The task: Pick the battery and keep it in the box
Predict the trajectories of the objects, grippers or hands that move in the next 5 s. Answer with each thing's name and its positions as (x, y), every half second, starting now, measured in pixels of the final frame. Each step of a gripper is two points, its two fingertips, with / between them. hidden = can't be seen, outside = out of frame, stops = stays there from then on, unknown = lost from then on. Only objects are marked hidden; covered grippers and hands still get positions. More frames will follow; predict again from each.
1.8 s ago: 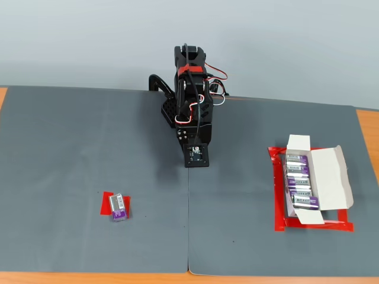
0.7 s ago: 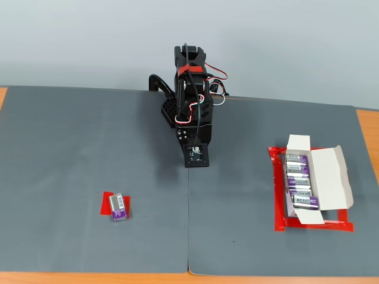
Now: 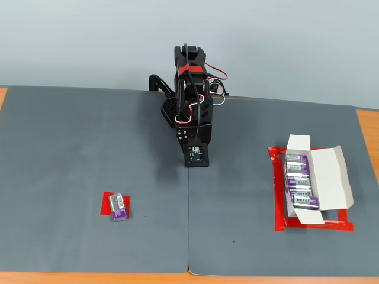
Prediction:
gripper: (193, 167)/(192, 167) (193, 167)/(192, 167) (194, 170)/(194, 170) (180, 175)/(180, 175) (139, 184)/(139, 184) (118, 200)/(117, 200) (118, 205)/(98, 204) (121, 206)/(97, 205) (125, 206)/(101, 206) (122, 211)/(98, 211) (127, 213)/(104, 214)

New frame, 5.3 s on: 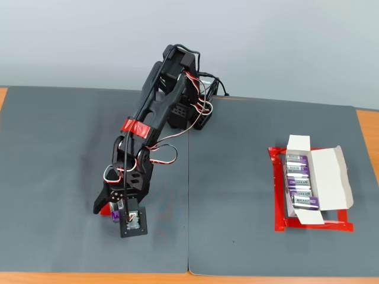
purple and silver 9V battery: (118, 207) (120, 207) (122, 207) (123, 207) (134, 205) (197, 204) (263, 192) (291, 172) (301, 169) (305, 173) (305, 172)
gripper: (128, 213)/(104, 214) (128, 213)/(107, 214) (128, 213)/(119, 213) (126, 214)/(117, 214) (137, 216)/(128, 216) (198, 214)/(189, 215) (270, 195)/(264, 200) (304, 168)/(302, 174) (311, 170)/(311, 176) stops

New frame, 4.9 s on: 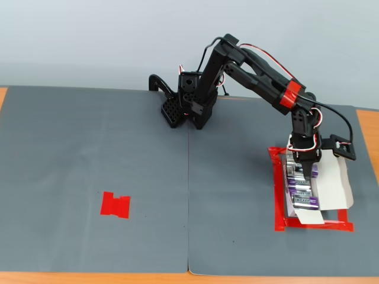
purple and silver 9V battery: (306, 170) (300, 179) stops
gripper: (310, 170)/(310, 176) (310, 171)/(310, 182) (317, 166)/(317, 173) (323, 163)/(323, 163) (273, 158)/(273, 158) (215, 161)/(215, 161) (188, 177)/(188, 177) (186, 180)/(186, 180) (186, 167)/(186, 167) stops

